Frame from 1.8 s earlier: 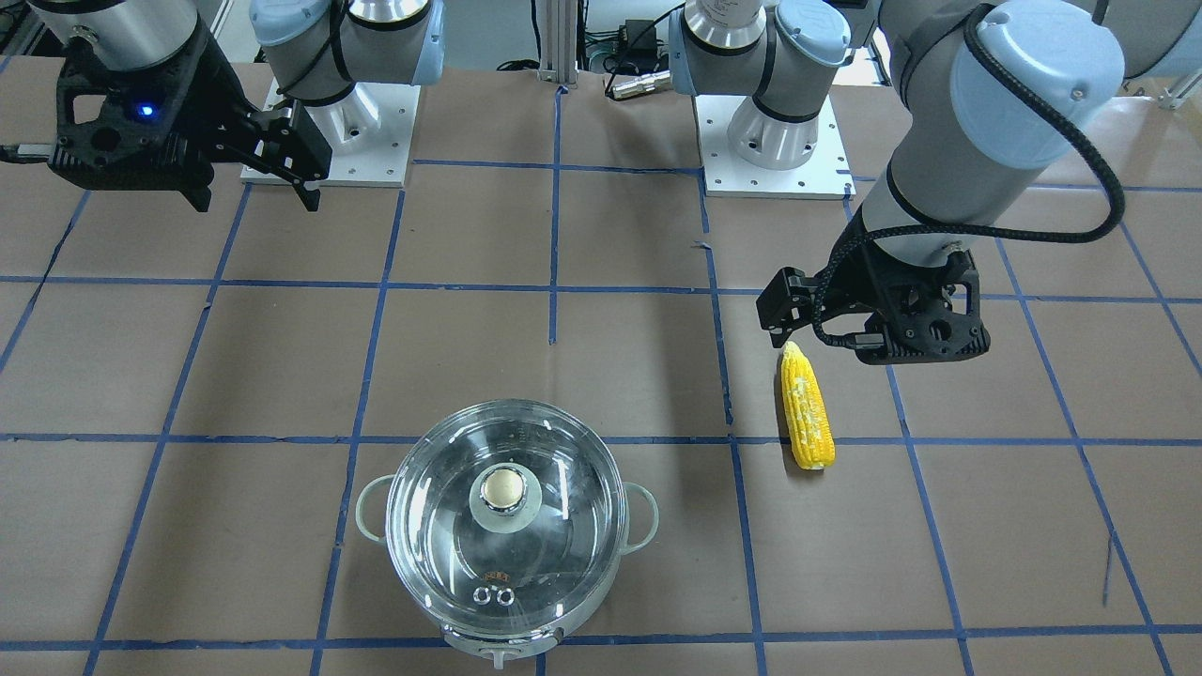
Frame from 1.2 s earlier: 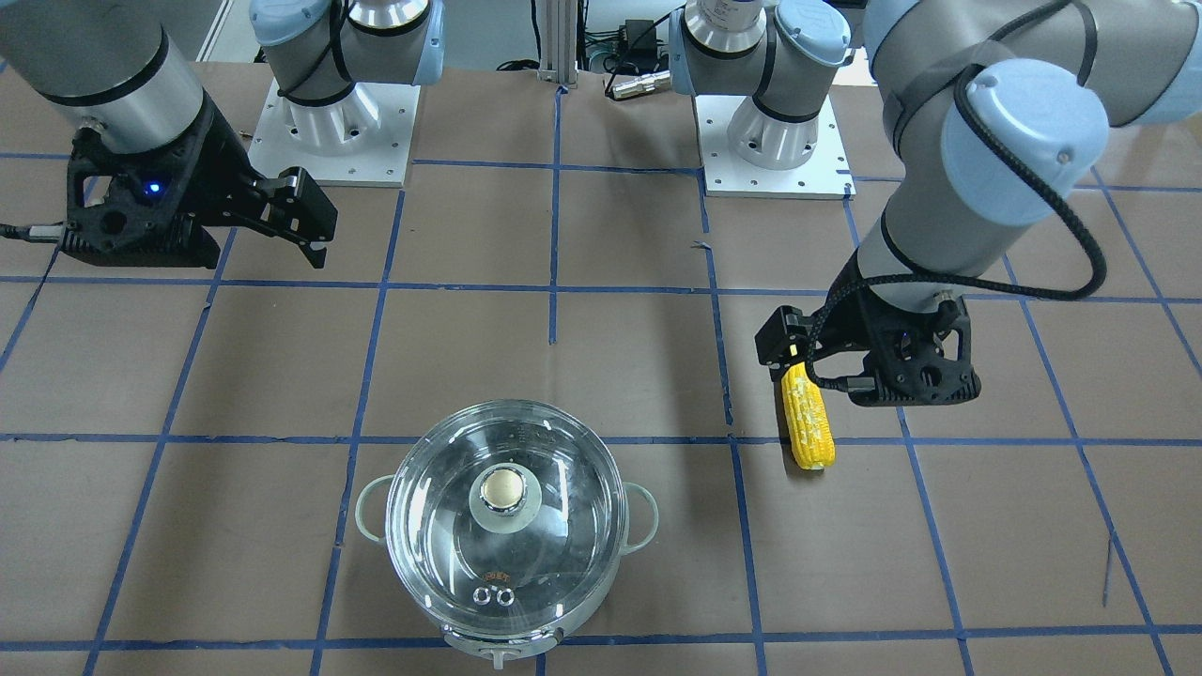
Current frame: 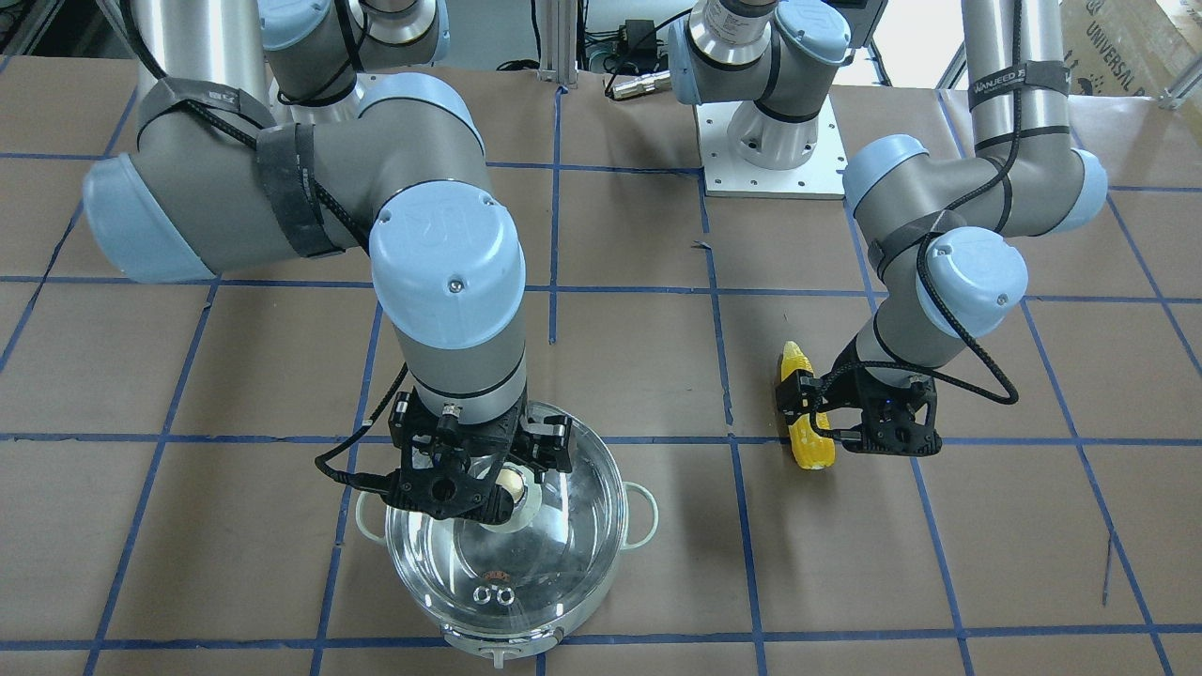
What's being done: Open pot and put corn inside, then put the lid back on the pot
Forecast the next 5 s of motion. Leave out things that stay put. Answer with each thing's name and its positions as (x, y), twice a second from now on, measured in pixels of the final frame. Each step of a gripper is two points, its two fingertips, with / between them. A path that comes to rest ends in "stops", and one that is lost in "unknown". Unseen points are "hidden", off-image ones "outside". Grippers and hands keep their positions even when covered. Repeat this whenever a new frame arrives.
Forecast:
glass pot lid: (505, 511) (505, 511) (505, 510) (501, 503) (477, 498) (343, 497) (208, 494) (172, 448) (161, 434) (154, 425) (155, 426)
yellow corn cob: (806, 407) (806, 407) (806, 408) (808, 413) (820, 414) (887, 392) (901, 345) (752, 375) (649, 428) (554, 485) (529, 501)
robot's left gripper: (860, 421)/(790, 417) (854, 414)/(788, 412) (840, 417)/(776, 416) (833, 422)/(778, 421) (830, 436)/(807, 435) (904, 414)/(883, 414) (900, 367)/(876, 369) (776, 398)/(752, 399) (643, 444)/(620, 445) (569, 503)/(549, 504) (528, 526)/(508, 527)
robot's right gripper: (533, 471)/(443, 457) (542, 501)/(459, 486) (538, 500)/(469, 488) (534, 495)/(488, 487) (516, 473)/(465, 465) (361, 474)/(304, 471) (197, 464)/(139, 468) (171, 427)/(119, 432) (168, 405)/(118, 409) stops

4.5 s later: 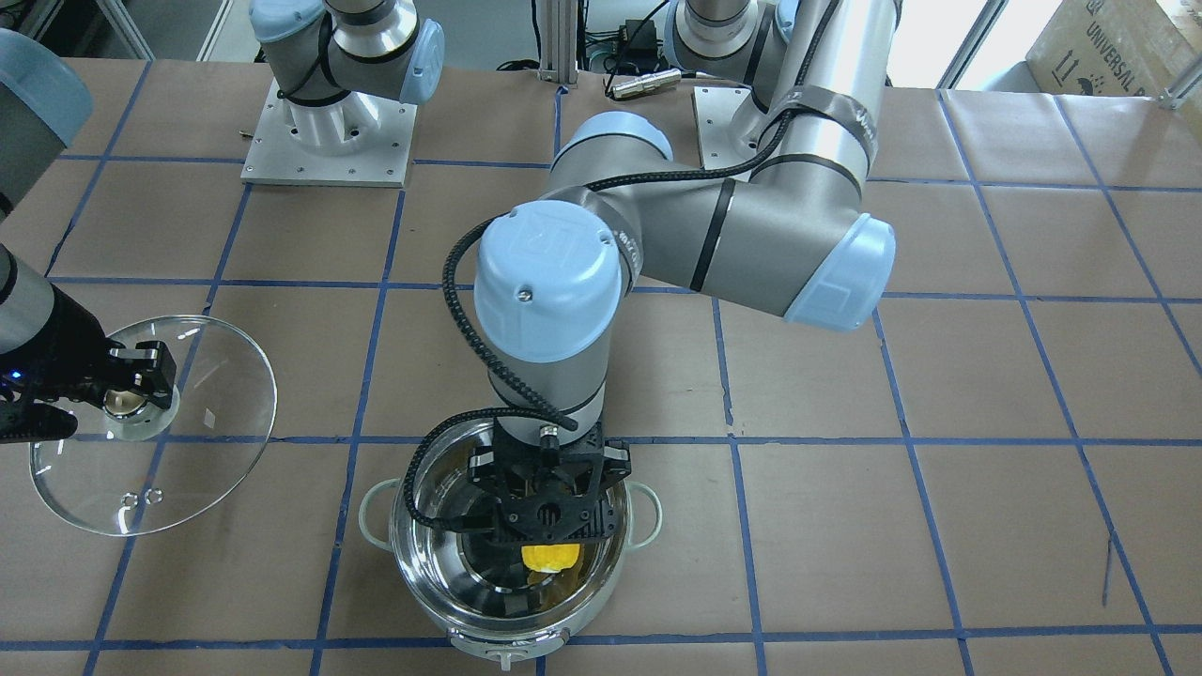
glass pot lid: (154, 424) (155, 426) (154, 425) (150, 422) (154, 416) (270, 440) (399, 468) (481, 489) (494, 501) (503, 509) (505, 512)
yellow corn cob: (548, 488) (528, 502) (525, 513) (531, 522) stops
robot's left gripper: (564, 505)/(544, 506) (528, 526)/(508, 527) (534, 528)/(516, 529) (566, 532)/(498, 537) (628, 514)/(538, 511) (789, 423)/(691, 418) (825, 344)/(734, 343) (833, 322)/(743, 324) (888, 316)/(800, 325) (900, 298)/(811, 307) (899, 294)/(811, 304)
robot's right gripper: (165, 402)/(115, 405) (168, 402)/(118, 405) (165, 402)/(116, 406) (162, 399)/(111, 402) (166, 391)/(114, 393) (255, 386)/(201, 386) (437, 436)/(386, 435) (503, 465)/(453, 465) (526, 480)/(477, 480) (530, 488)/(482, 488) (530, 492)/(483, 493)

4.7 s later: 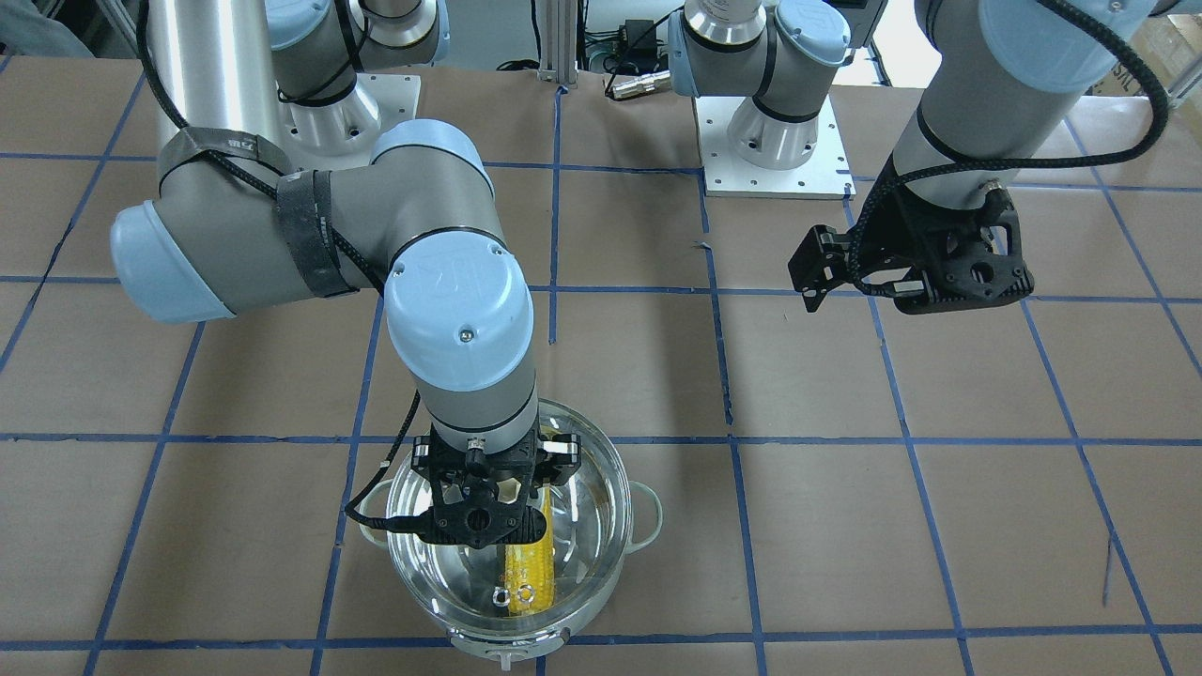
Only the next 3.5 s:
robot's right gripper: (530, 489)/(482, 490) (531, 494)/(483, 494) (530, 494)/(483, 494) (540, 494)/(468, 494) (506, 517)/(413, 518) (405, 437)/(307, 443) (339, 294)/(241, 299) (336, 250)/(237, 255)

